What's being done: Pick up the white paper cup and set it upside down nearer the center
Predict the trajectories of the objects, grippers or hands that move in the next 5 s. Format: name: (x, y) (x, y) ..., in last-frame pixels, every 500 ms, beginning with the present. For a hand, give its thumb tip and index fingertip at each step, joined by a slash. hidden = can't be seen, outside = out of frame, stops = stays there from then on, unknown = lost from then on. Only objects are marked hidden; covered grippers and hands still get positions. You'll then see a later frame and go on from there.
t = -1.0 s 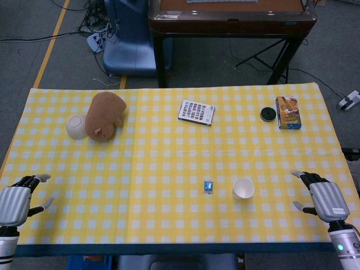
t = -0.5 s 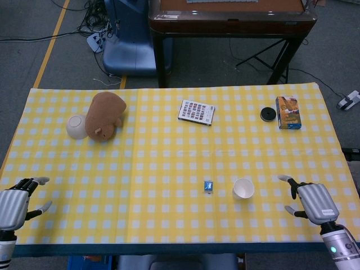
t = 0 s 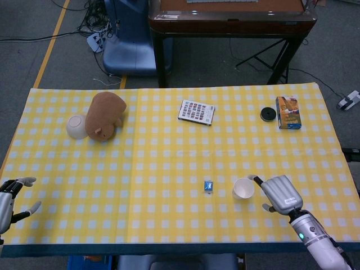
white paper cup: (243, 189) (243, 189) (243, 189) (244, 191) (247, 191) (245, 187) (246, 176) (242, 173) stops
left robot hand: (40, 202)/(36, 179) (33, 201)/(26, 178) (30, 200)/(23, 177) (31, 200)/(24, 177) (34, 200)/(28, 178) (34, 201)/(28, 178) (33, 201)/(27, 178) (32, 202)/(26, 179) stops
right robot hand: (263, 205)/(248, 177) (250, 204)/(233, 175) (247, 201)/(233, 177) (246, 201)/(240, 187) (246, 197)/(247, 184) (247, 194)/(246, 175) (251, 193)/(249, 163) (248, 187)/(240, 162) (245, 184)/(234, 164) (242, 184)/(232, 167) (240, 185)/(230, 170)

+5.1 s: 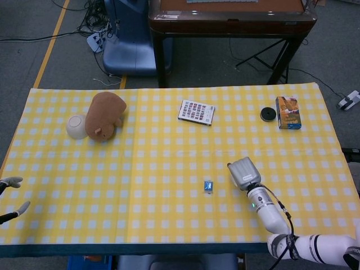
white paper cup: (241, 176) (235, 178) (223, 180) (213, 183) (204, 184) (204, 185) (206, 185) stops
left robot hand: (30, 201)/(22, 179) (30, 201)/(22, 179) (30, 202)/(23, 179) (29, 202)/(22, 179) (27, 202)/(19, 179) (25, 202)/(17, 179) (27, 202)/(19, 179) (29, 203)/(21, 180) (33, 204)/(27, 180) (42, 203)/(38, 179) (54, 199)/(51, 177)
right robot hand: (239, 186)/(230, 170) (232, 186)/(228, 170) (221, 187)/(219, 171) (212, 188)/(213, 172) (204, 190)/(205, 173) (202, 190)/(204, 174) (206, 191)/(203, 168) (210, 195)/(205, 166) (228, 197)/(222, 168) (272, 195)/(268, 173) (299, 201)/(298, 177)

